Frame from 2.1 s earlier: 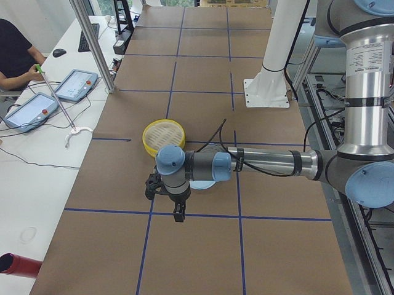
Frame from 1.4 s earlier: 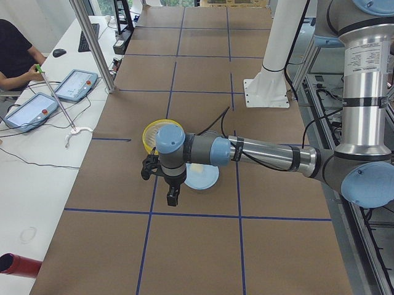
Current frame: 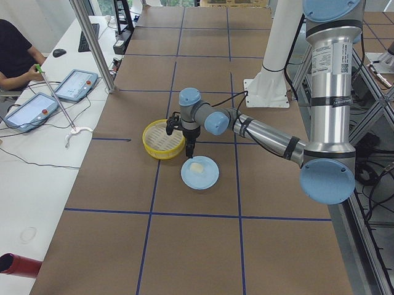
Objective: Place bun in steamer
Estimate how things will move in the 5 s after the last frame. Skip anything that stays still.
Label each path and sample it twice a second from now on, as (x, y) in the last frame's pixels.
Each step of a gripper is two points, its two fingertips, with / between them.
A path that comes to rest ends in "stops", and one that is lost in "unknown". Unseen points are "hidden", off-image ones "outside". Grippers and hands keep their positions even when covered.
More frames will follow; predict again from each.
pale cream bun: (196, 168) (196, 168) (196, 168) (196, 168) (196, 168) (196, 167) (197, 167) (197, 166) (190, 156) (178, 139) (168, 125)
black robot gripper: (189, 157)/(191, 152) (193, 166)/(194, 160) (195, 173)/(196, 167) (196, 173)/(197, 167) (195, 174)/(197, 168) (194, 174)/(196, 168) (194, 172)/(196, 167) (194, 170)/(196, 166) (188, 160)/(189, 155) (177, 142)/(177, 138) (168, 128)/(167, 124)

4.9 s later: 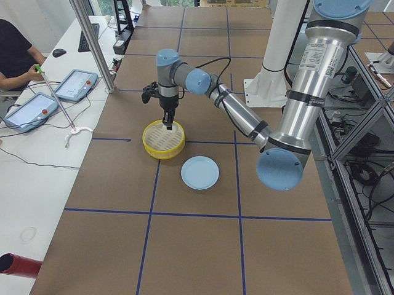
pale cream bun: (169, 127) (165, 122) (163, 124) (163, 131) (163, 134) stops
black robot gripper: (169, 130)/(169, 125) (164, 125)/(164, 120) (161, 126)/(162, 122) (162, 133)/(162, 129) (162, 138)/(162, 132) (157, 139)/(158, 133) (148, 139)/(149, 133) (138, 139)/(140, 134) (142, 157)/(144, 151) (155, 186)/(157, 180) (167, 216)/(170, 209)

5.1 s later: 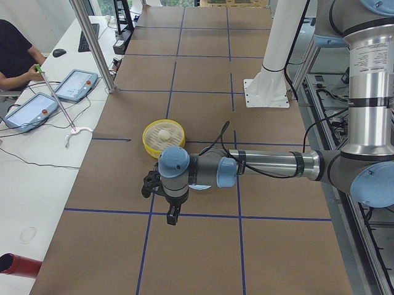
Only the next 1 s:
black robot gripper: (171, 225)/(174, 218) (175, 228)/(177, 220) (179, 231)/(181, 223)

